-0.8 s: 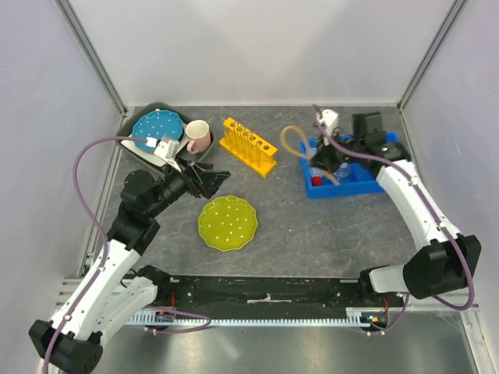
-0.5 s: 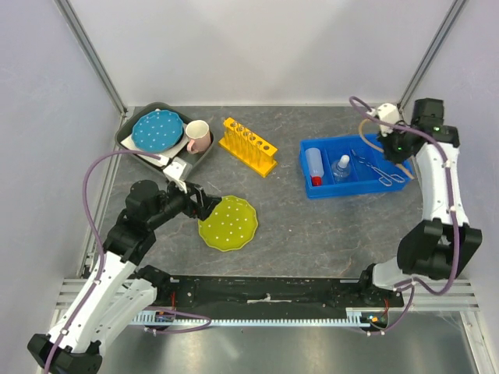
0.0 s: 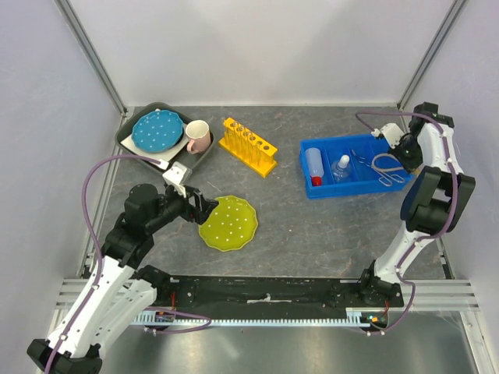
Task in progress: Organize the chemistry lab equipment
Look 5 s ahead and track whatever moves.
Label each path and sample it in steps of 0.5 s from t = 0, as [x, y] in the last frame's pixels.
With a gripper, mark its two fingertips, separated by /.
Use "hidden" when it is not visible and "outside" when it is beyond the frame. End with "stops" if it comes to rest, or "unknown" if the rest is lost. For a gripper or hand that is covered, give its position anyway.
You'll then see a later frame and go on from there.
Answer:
robot's left gripper: [199, 189]/[217, 201] [198, 189]/[217, 200] [198, 190]/[217, 201] [198, 191]/[217, 201] [198, 191]/[217, 202] [198, 191]/[217, 202] [191, 182]/[213, 190] [171, 168]/[196, 176] [158, 177]/[185, 186] [154, 188]/[180, 197] [152, 196]/[179, 204]
robot's right gripper: [410, 173]/[410, 173] [416, 167]/[416, 167] [397, 163]/[397, 163] [389, 170]/[394, 165] [392, 157]/[402, 147] [385, 150]/[400, 138] [382, 121]/[414, 115] [395, 115]/[427, 123] [395, 131]/[426, 139] [395, 134]/[426, 142] [396, 135]/[428, 144]

